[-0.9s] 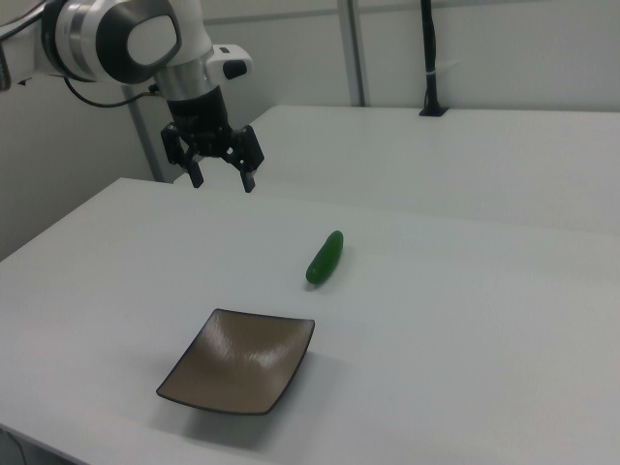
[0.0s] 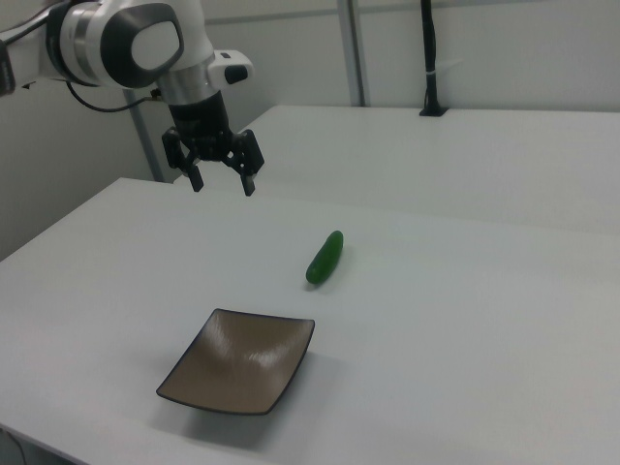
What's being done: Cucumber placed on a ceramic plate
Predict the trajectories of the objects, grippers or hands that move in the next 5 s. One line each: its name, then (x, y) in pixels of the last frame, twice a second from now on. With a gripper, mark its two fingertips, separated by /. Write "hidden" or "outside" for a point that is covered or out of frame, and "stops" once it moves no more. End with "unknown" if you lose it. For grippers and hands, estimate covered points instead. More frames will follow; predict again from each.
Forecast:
green cucumber: (325, 258) (325, 258) (325, 258) (325, 258) (325, 258) (325, 258) (327, 252) (328, 247) (302, 241) (267, 236) (241, 245)
gripper: (250, 193)/(203, 190) (283, 179)/(239, 175) (322, 181)/(284, 176) (330, 217)/(295, 212) (338, 239)/(302, 235) (342, 260)/(308, 257) (338, 265)/(320, 265) (339, 262)/(322, 262) (332, 228)/(315, 228) (290, 222)/(272, 220) (246, 255)/(228, 252)

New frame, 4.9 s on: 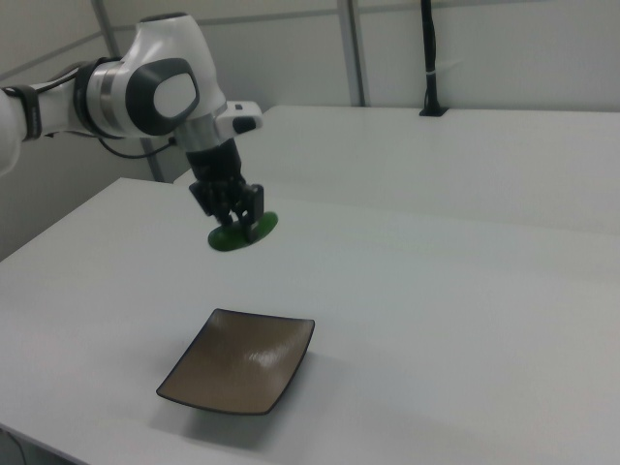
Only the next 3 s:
green cucumber: (242, 232) (238, 274) (233, 315) (229, 356) (231, 358) (232, 361) (233, 362)
gripper: (254, 239)/(236, 236) (234, 298)/(216, 293) (233, 337)/(215, 331) (235, 338)/(206, 329) (234, 288)/(195, 278) (222, 209)/(184, 199) (211, 192)/(178, 179)

